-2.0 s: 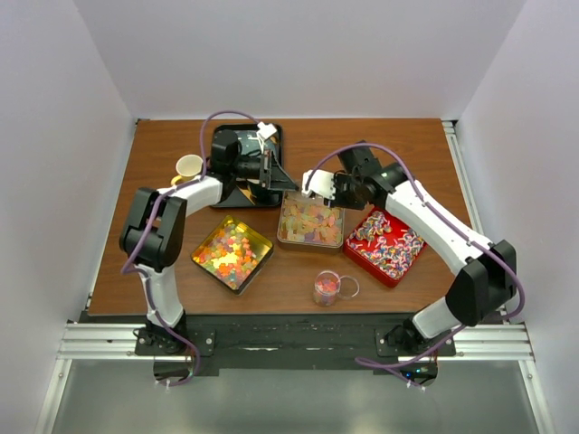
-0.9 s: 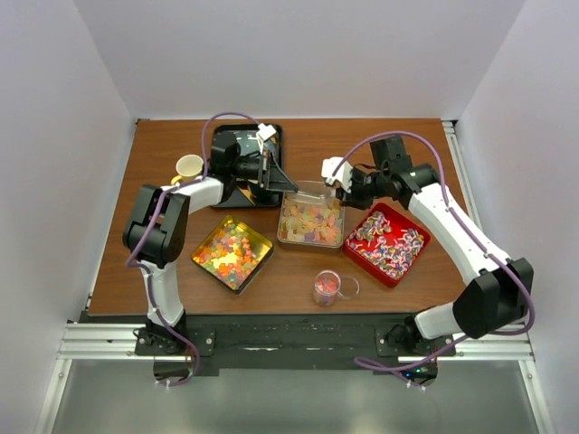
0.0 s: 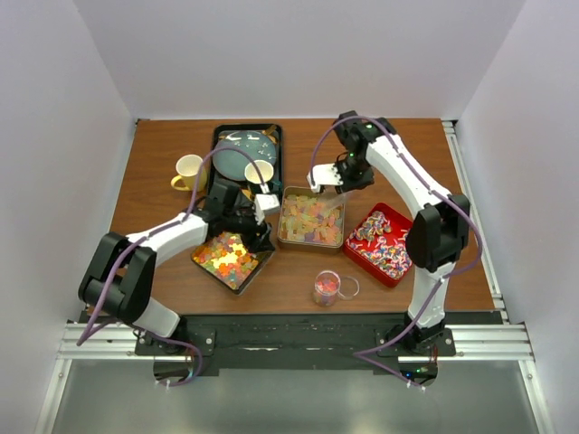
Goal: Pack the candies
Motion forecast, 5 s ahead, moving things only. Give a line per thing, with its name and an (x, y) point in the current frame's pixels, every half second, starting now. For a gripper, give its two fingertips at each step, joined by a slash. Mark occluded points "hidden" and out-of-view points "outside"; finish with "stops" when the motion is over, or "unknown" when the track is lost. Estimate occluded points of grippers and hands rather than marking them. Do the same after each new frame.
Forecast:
clear plastic scoop: (338, 199) (323, 202) (322, 201) (320, 201) (320, 203) (321, 207) (319, 210) (314, 212) (316, 217) (317, 216) (322, 220)
robot's left gripper: (270, 233)/(275, 248) (276, 229)/(282, 244) (276, 231)/(282, 246) (278, 231)/(284, 244) (279, 231)/(285, 244) stops
robot's right gripper: (360, 187)/(357, 180) (350, 186)/(345, 180) (345, 191)/(340, 185) (345, 186)/(340, 179) (352, 193)/(348, 187) (349, 193)/(344, 187) (341, 196)/(337, 190) (334, 200)/(329, 194) (335, 200)/(330, 194) (333, 194)/(328, 188) (341, 213)/(336, 207)

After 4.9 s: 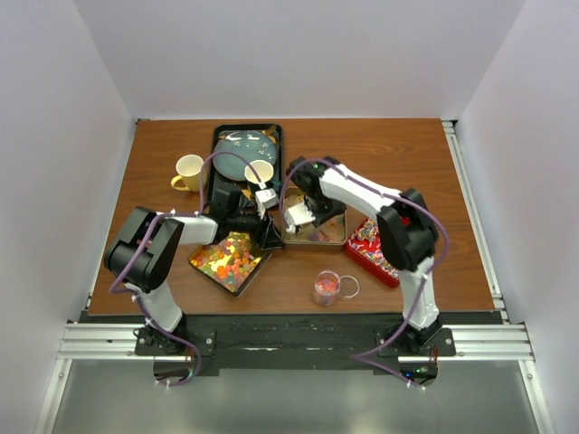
clear plastic scoop: (322, 220) (323, 221) (324, 222) (325, 225) (327, 227) (329, 224) (335, 222) (347, 227) (355, 238) (353, 253) (348, 254)
robot's left gripper: (281, 235)/(285, 244) (280, 234)/(285, 243) (279, 236)/(284, 244) (276, 237)/(281, 246) (272, 229)/(276, 239) (261, 222)/(266, 233) (253, 211)/(262, 226) (229, 204)/(249, 221) (206, 198)/(231, 211) (202, 199)/(227, 211) (208, 198)/(232, 211)
robot's right gripper: (341, 211)/(337, 205) (332, 214)/(327, 208) (333, 232)/(330, 225) (329, 239)/(327, 233) (329, 243)/(327, 237) (333, 237)/(331, 230) (354, 231)/(352, 224) (379, 226)/(377, 217) (386, 229)/(382, 220) (379, 237)/(373, 229) (383, 236)/(376, 229)

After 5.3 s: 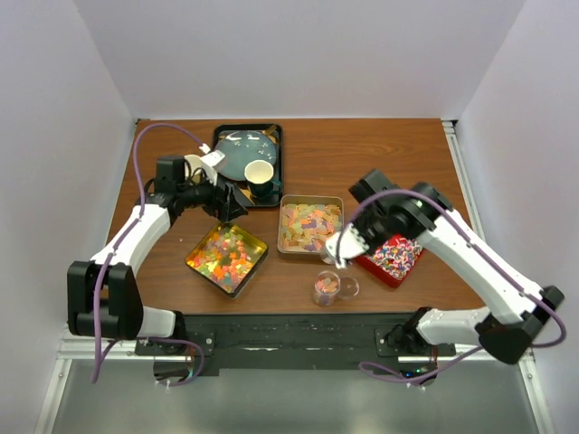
clear plastic scoop: (346, 245) (304, 221) (292, 212) (327, 205) (335, 211) (326, 220) (317, 229) (325, 227) (323, 227) (323, 225) (326, 230)
robot's left gripper: (232, 198)/(247, 211) (266, 202)/(268, 213) (270, 203)/(272, 215) (266, 238)/(276, 260) (267, 231)/(281, 252) (272, 233)/(285, 254) (272, 233)/(286, 254) (276, 234)/(288, 255) (278, 233)/(289, 253) stops
robot's right gripper: (375, 229)/(369, 221) (329, 223)/(328, 215) (312, 213)/(311, 204) (353, 201)/(351, 193) (364, 190)/(359, 183) (354, 191)/(348, 186) (342, 205)/(336, 200) (354, 205)/(348, 199) (349, 215)/(345, 209) (338, 231)/(336, 224) (333, 241)/(332, 234)

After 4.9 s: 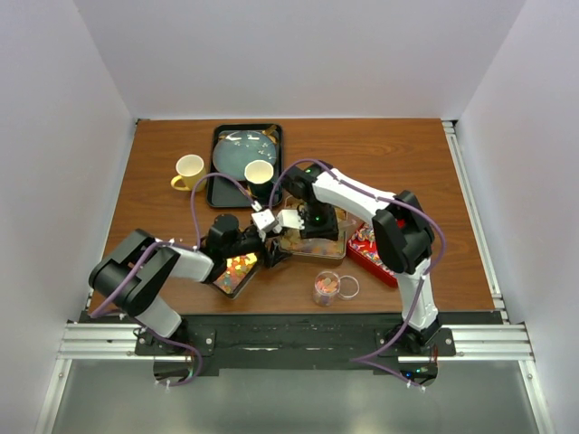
clear plastic scoop: (326, 228) (326, 237) (326, 237) (333, 235) (349, 240) (352, 266) (361, 260) (366, 260) (358, 268) (356, 267) (357, 263)
robot's left gripper: (281, 234)/(292, 253) (278, 231)/(286, 253) (265, 226)/(272, 249) (254, 218)/(264, 241) (240, 209)/(255, 234) (230, 208)/(248, 231) (224, 209)/(243, 232) (223, 216)/(242, 238) stops
robot's right gripper: (333, 240)/(332, 233) (327, 247)/(326, 240) (329, 248)/(328, 241) (337, 246)/(337, 238) (355, 247)/(356, 238) (381, 278)/(381, 268) (393, 260)/(391, 251) (397, 253)/(394, 244) (389, 254)/(384, 245) (390, 248)/(385, 239) (390, 244)/(384, 236)

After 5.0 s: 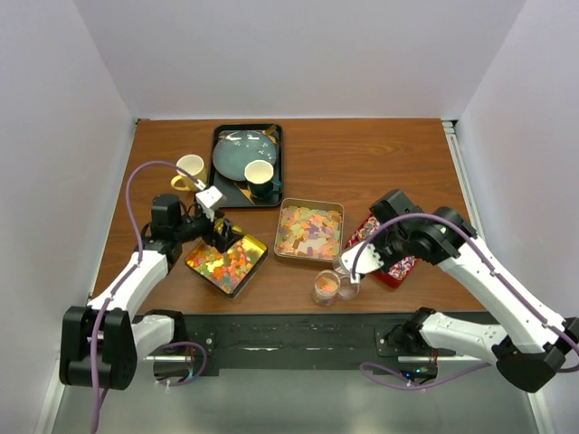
clear plastic scoop: (357, 262) (381, 208) (419, 186) (421, 191) stops
clear round jar lid: (347, 287) (347, 287) (347, 287) (347, 287) (347, 287) (347, 287) (347, 287) (347, 287) (349, 284) (348, 265) (341, 252)
robot's left gripper: (224, 215)/(242, 234) (222, 208)/(239, 230) (254, 233)/(258, 262) (275, 253)/(278, 283) (280, 264)/(286, 294) (291, 282)/(291, 315) (292, 283)/(292, 315) (292, 282)/(292, 315) (293, 281)/(293, 314) (302, 280)/(302, 310) (321, 283)/(319, 310)
robot's right gripper: (390, 244)/(385, 235) (397, 212)/(403, 205) (423, 195)/(430, 193) (420, 198)/(440, 194) (395, 209)/(413, 197) (376, 284)/(369, 254) (360, 296)/(343, 268) (353, 296)/(338, 272) (354, 291)/(344, 272) (356, 268)/(353, 244) (350, 262)/(348, 238)

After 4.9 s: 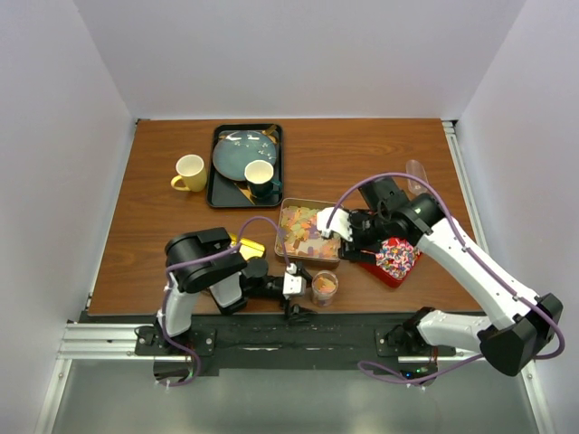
clear candy jar: (324, 288) (325, 292) (325, 293) (323, 293) (322, 284) (323, 279) (325, 278) (327, 277) stops
clear round jar lid: (342, 249) (336, 274) (328, 281) (325, 286) (324, 279) (324, 275) (326, 274) (328, 272) (331, 269) stops
robot's left gripper: (318, 283)/(317, 311) (321, 285)/(320, 310) (321, 287)/(320, 309) (321, 287)/(320, 308) (320, 275)/(321, 298) (318, 265)/(322, 294) (320, 265)/(324, 294) (326, 267)/(330, 293) (325, 268)/(328, 292) (326, 276)/(327, 287) (326, 273)/(327, 290)
robot's right gripper: (350, 259)/(348, 235) (345, 283)/(337, 260) (335, 291)/(326, 268) (334, 298)/(323, 276) (329, 290)/(322, 268) (326, 286)/(322, 263) (331, 285)/(329, 262) (332, 285)/(330, 260) (354, 289)/(353, 257) (339, 271)/(335, 240) (341, 281)/(332, 251)

